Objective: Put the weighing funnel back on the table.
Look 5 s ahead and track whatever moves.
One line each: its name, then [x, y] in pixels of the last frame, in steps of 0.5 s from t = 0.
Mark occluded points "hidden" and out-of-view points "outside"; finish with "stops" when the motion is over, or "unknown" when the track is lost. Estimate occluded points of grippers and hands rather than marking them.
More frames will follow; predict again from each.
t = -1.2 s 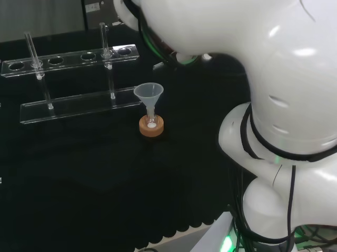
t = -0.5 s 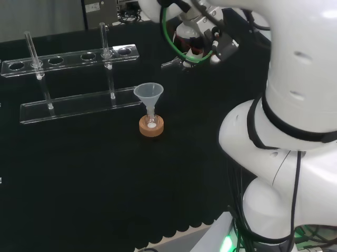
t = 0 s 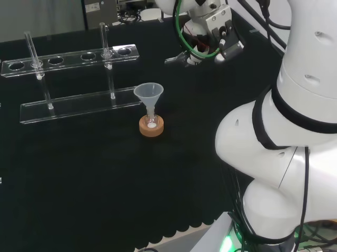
glass weighing funnel: [179, 58] [184, 61] [189, 70] [193, 83] [193, 86] [191, 90] [190, 94] [189, 98] stops
robot's hand: [191, 57] [193, 46] [202, 75] [203, 81] [203, 87] [201, 91] [199, 96] [199, 99] [198, 101] [197, 102] [196, 99]

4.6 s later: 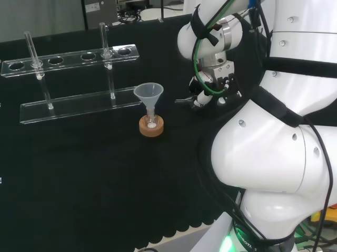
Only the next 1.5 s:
robot's hand: [197, 103] [197, 99] [198, 92] [202, 77]

